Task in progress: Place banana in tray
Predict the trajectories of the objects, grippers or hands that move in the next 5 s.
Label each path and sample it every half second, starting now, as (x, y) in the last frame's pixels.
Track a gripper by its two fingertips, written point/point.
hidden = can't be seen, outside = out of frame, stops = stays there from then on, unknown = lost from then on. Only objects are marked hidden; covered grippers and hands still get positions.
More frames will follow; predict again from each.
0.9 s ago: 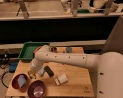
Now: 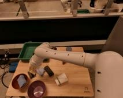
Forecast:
robot's right gripper: (31, 70)/(29, 70) (31, 68)/(29, 68) (31, 65)/(30, 65) (31, 64)/(30, 64) (31, 63)/(30, 63) (31, 62)/(29, 61) (31, 60)/(30, 60) (31, 58)/(30, 58) (32, 56)/(31, 56) (33, 54)/(32, 54) (33, 54)/(32, 54)

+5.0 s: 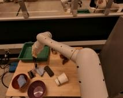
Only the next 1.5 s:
robot's right gripper: (33, 54)/(32, 54) (34, 54)/(32, 54) (35, 54)/(32, 54) (37, 55)/(30, 54)

